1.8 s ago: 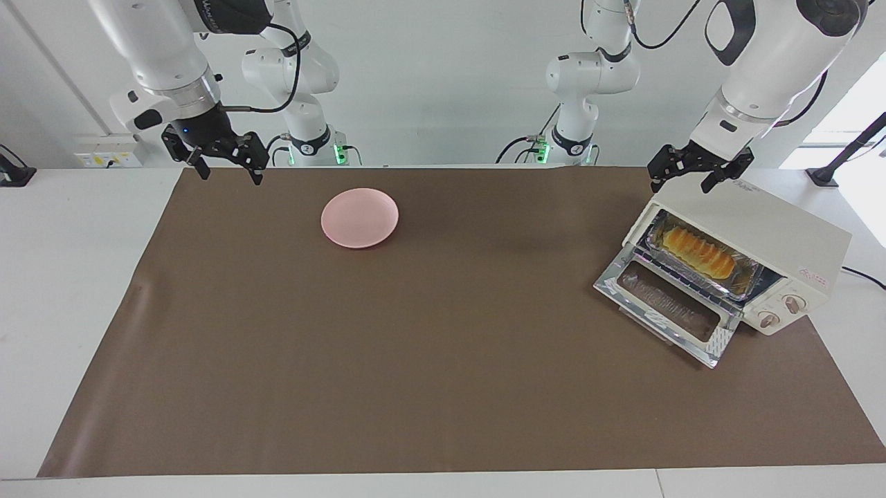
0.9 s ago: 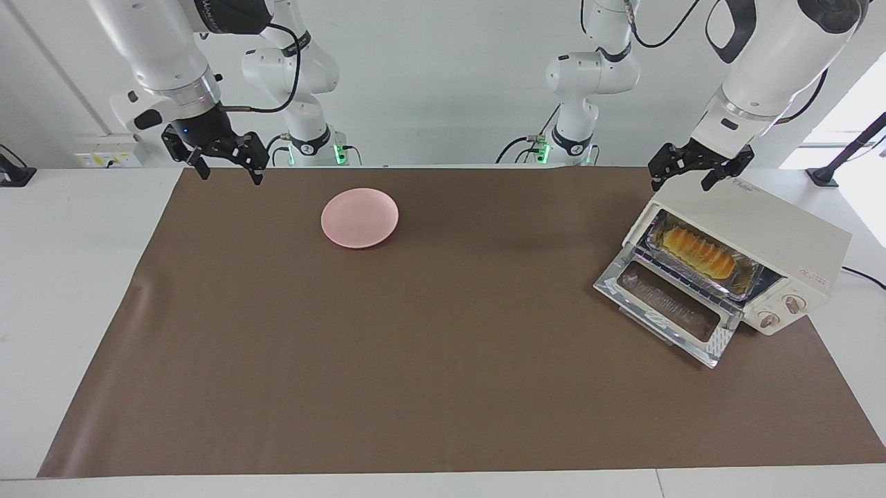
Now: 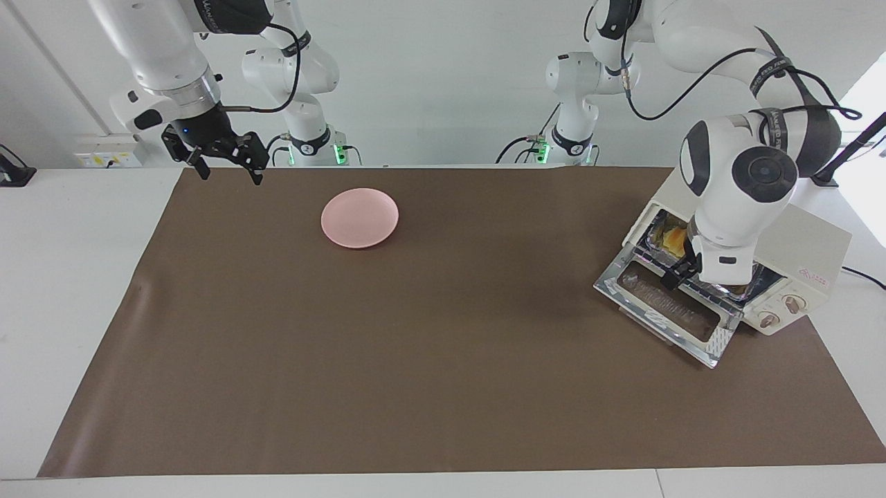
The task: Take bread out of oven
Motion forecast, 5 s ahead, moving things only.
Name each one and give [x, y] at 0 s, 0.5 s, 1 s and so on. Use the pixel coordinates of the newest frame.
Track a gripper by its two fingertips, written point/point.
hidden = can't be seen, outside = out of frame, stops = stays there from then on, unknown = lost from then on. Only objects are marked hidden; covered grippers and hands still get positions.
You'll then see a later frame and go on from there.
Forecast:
foil tray: [699, 256] [699, 256] [699, 256] [699, 256] [688, 279] [617, 302] [516, 286] [450, 263] stops
golden ridged bread loaf: [698, 252] [698, 252] [698, 252] [698, 252] [685, 276] [611, 299] [513, 284] [451, 264] [450, 271] stops
robot's left gripper: [674, 283]/[708, 257] [675, 303]/[701, 272] [667, 297]/[690, 266] [668, 306]/[686, 275] [675, 301]/[679, 295] [601, 326]/[601, 326] [452, 277]/[453, 277] [422, 267]/[422, 267] [405, 265]/[428, 265] [524, 252]/[567, 244] [642, 183]/[686, 175]
robot's right gripper: [208, 175]/[257, 181] [208, 175]/[257, 181] [208, 175]/[257, 181] [208, 175]/[257, 181] [208, 175]/[257, 181] [208, 175]/[257, 181] [207, 175]/[256, 180] [207, 176]/[256, 181] [244, 206]/[291, 207] [310, 218]/[355, 212] [373, 234]/[412, 225]

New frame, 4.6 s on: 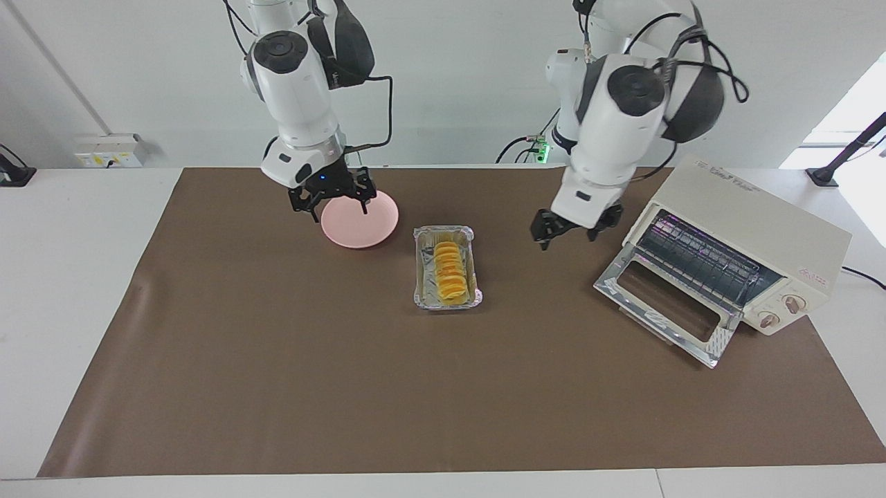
foil tray: [447, 268] [447, 268] [447, 268] [445, 268] [423, 279] [373, 287] [346, 290] stops
golden ridged bread loaf: [450, 273] [450, 273] [450, 273] [448, 273] [426, 281] [377, 288] [353, 293] stops
robot's left gripper: [552, 245]/[595, 237] [640, 175]/[685, 167] [630, 168]/[673, 161] [645, 174]/[688, 170] stops
robot's right gripper: [320, 219]/[364, 211] [378, 237]/[417, 228] [391, 265]/[425, 259] [399, 271]/[419, 270] [397, 279]/[398, 278] [311, 289]/[311, 289] [318, 288]/[319, 288] [312, 277]/[339, 275] [337, 284]/[373, 282] [338, 287]/[369, 285] [350, 286]/[360, 286]

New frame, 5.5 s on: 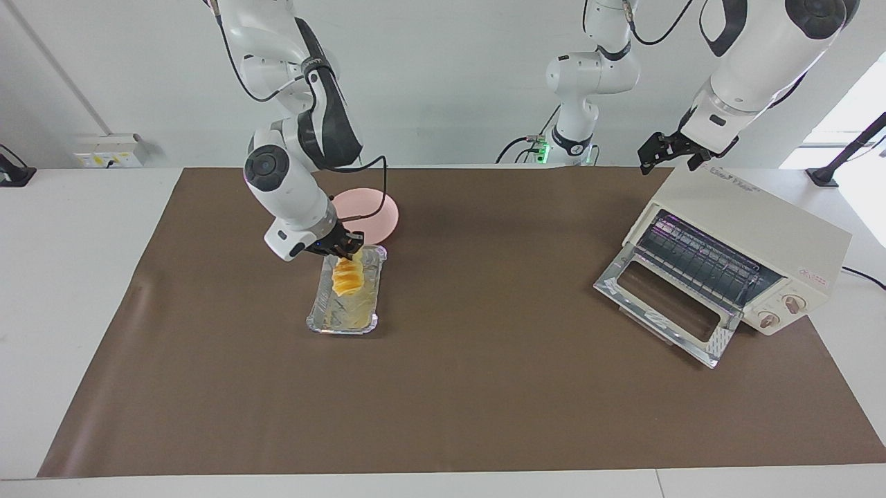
golden ridged bread loaf: [349, 268] [349, 220] [351, 209] [360, 212] stops
robot's right gripper: [345, 257]/[349, 257] [343, 201]/[347, 201] [348, 197]/[351, 197] [360, 202]/[364, 202] [346, 206]/[376, 204] [311, 202]/[352, 200] [267, 175]/[314, 171] [226, 184]/[274, 183] [220, 184]/[268, 184] [217, 184]/[265, 183] [211, 183]/[258, 184]

